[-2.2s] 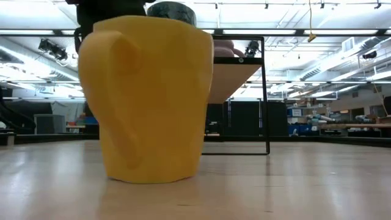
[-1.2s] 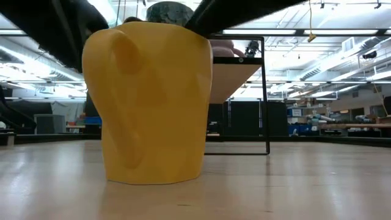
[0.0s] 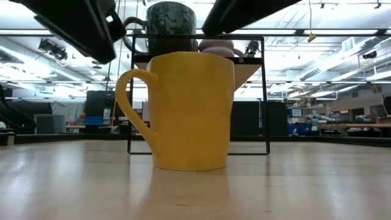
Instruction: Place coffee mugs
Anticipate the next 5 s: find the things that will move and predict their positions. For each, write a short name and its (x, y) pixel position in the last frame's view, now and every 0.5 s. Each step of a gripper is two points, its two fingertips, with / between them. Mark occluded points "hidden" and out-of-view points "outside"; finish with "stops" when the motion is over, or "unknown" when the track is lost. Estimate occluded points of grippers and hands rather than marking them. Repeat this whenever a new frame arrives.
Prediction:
yellow mug: (182, 110) (186, 110) (256, 105) (288, 107) (295, 113) (302, 120) (304, 122) (304, 122) (325, 121) (316, 122) (316, 122)
robot's left gripper: (131, 59)/(123, 47) (77, 41)/(60, 21) outside outside outside outside stops
robot's right gripper: (229, 32)/(214, 36) (236, 71)/(227, 71) (280, 68)/(280, 68) (356, 65)/(355, 65) (336, 79)/(336, 79) (308, 103)/(308, 103) (327, 82)/(314, 85) (347, 106)/(324, 104) (340, 109)/(340, 109) (308, 104)/(308, 105) (323, 92)/(311, 95)

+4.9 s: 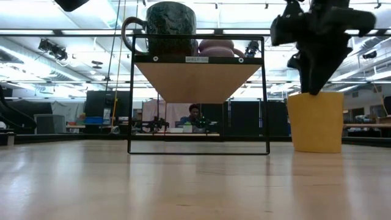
yellow mug: (316, 122) (316, 122) (323, 122) (333, 121) (330, 122) (331, 121) (336, 118) (318, 93) (284, 53) (249, 33) (228, 37)
robot's right gripper: (313, 93)/(307, 96) (345, 103)/(317, 100) (349, 112)/(344, 112) (332, 104)/(330, 106) (335, 94)/(330, 96) (341, 105)/(329, 106) (343, 111)/(338, 111) (322, 74)/(321, 75) (288, 28)/(288, 28) (253, 15)/(253, 15) (238, 28)/(238, 28)

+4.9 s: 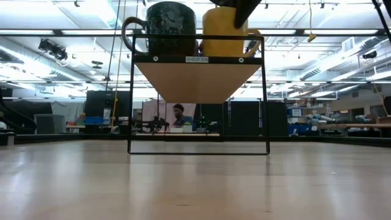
robot's left gripper: outside outside outside outside (116, 5)/(113, 1) (113, 20)/(111, 16) (109, 38)/(107, 35) (103, 37)/(103, 37) stops
robot's right gripper: (239, 26)/(238, 27) (232, 31)/(228, 32) (238, 12)/(229, 18) outside/(246, 2) (265, 14)/(262, 20) (279, 39)/(276, 45) (289, 53)/(286, 60) (297, 42)/(296, 49) stops

